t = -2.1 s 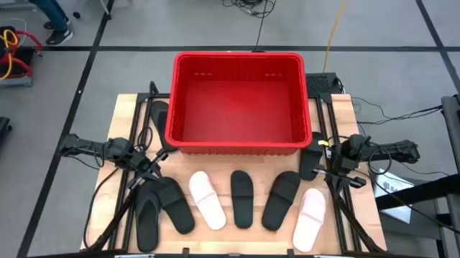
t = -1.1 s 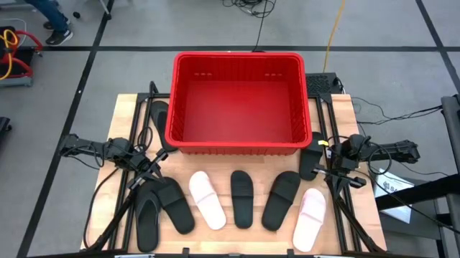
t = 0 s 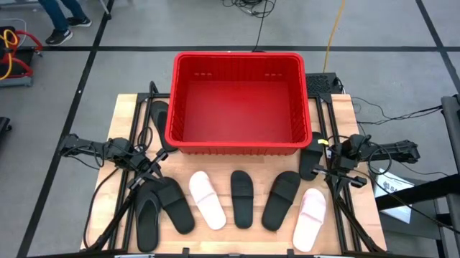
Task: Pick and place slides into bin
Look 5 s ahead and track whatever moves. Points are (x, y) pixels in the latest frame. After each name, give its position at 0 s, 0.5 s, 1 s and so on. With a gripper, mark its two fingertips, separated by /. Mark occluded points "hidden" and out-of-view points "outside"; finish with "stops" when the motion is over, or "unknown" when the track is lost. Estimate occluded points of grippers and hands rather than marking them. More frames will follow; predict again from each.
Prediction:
robot's left gripper: (164, 184)/(163, 185) (164, 184)/(164, 185) (164, 184)/(164, 185) (167, 180)/(166, 182) (164, 160)/(164, 161) (159, 153)/(159, 155) (163, 170)/(162, 172) (140, 187)/(140, 188) (143, 184)/(143, 185) (148, 183)/(148, 184) (151, 184)/(151, 185)
robot's right gripper: (333, 200)/(333, 200) (324, 192)/(324, 192) (315, 160)/(315, 160) (306, 139)/(306, 139) (296, 127)/(296, 127) (292, 122)/(292, 122) stops

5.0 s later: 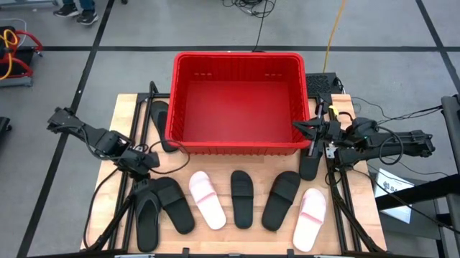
black slide sandal: (175, 205) (175, 205) (175, 205) (175, 205) (175, 205) (175, 205) (176, 206) (179, 209) (181, 212) stops
robot's left gripper: (151, 184)/(151, 185) (151, 184)/(151, 185) (152, 183)/(152, 184) (153, 181)/(155, 185) (155, 183)/(158, 188) (160, 185)/(163, 190) (160, 190)/(162, 194) (164, 194)/(167, 198) (167, 196)/(169, 200) (169, 194)/(171, 198) (172, 193)/(173, 197)

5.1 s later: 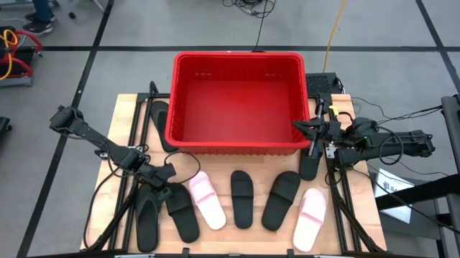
robot's left gripper: (172, 193)/(173, 197) (175, 196)/(176, 200) (174, 196)/(175, 200) (175, 200)/(176, 204) (172, 204)/(173, 208) (172, 202)/(173, 206) (174, 203)/(175, 206) (174, 203)/(175, 206) (174, 205)/(174, 205) (173, 206)/(173, 206) (172, 209)/(172, 209)

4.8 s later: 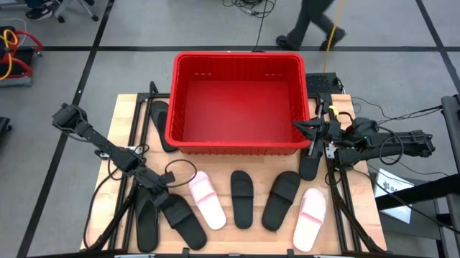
black slide sandal: (183, 221) (186, 217) (188, 213) (192, 206) (195, 198) (199, 199) (202, 200) (204, 200) stops
robot's left gripper: (172, 208)/(172, 208) (173, 208)/(173, 208) (177, 201)/(177, 201) (183, 191)/(183, 191) (183, 189)/(183, 189) (188, 190)/(188, 190) (191, 190)/(191, 190) (195, 187)/(195, 187) (197, 183)/(197, 183) stops
robot's right gripper: (293, 122)/(293, 122) (293, 122)/(293, 122) (293, 122)/(293, 122) (290, 124)/(290, 124) (290, 124)/(290, 124) (290, 124)/(290, 124) (289, 124)/(289, 124) (281, 115)/(281, 115) (263, 133)/(263, 133) (264, 166)/(264, 166) (246, 194)/(246, 194)

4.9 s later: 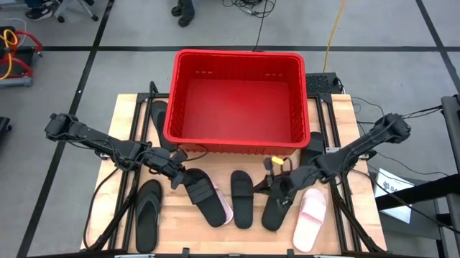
robot's right gripper: (250, 192)/(250, 192) (238, 198)/(238, 198) (232, 206)/(232, 206) (227, 202)/(227, 199) (226, 201)/(225, 195) (217, 201)/(216, 195) (215, 196)/(215, 190) (214, 196)/(213, 190) (215, 196)/(215, 191) (213, 189)/(213, 183) (212, 185)/(212, 183)

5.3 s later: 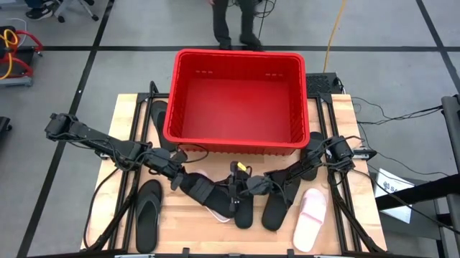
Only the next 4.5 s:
black slide sandal: (208, 195) (211, 192) (221, 188) (233, 174) (240, 140) (254, 120) (267, 100) (273, 95) (275, 100) (267, 95)
robot's left gripper: (196, 183)/(196, 183) (195, 183)/(195, 186) (197, 188)/(195, 190) (191, 177)/(188, 180) (188, 155)/(187, 160) (184, 145)/(183, 151) (185, 132)/(185, 138) (185, 116)/(186, 122) (186, 113)/(187, 118) (185, 112)/(187, 117)
robot's right gripper: (212, 184)/(212, 184) (213, 180)/(213, 180) (222, 180)/(222, 180) (237, 171)/(237, 171) (252, 126)/(252, 126) (272, 84)/(272, 84) (277, 77)/(277, 77) (285, 88)/(285, 88) (280, 89)/(280, 89) (272, 83)/(272, 83)

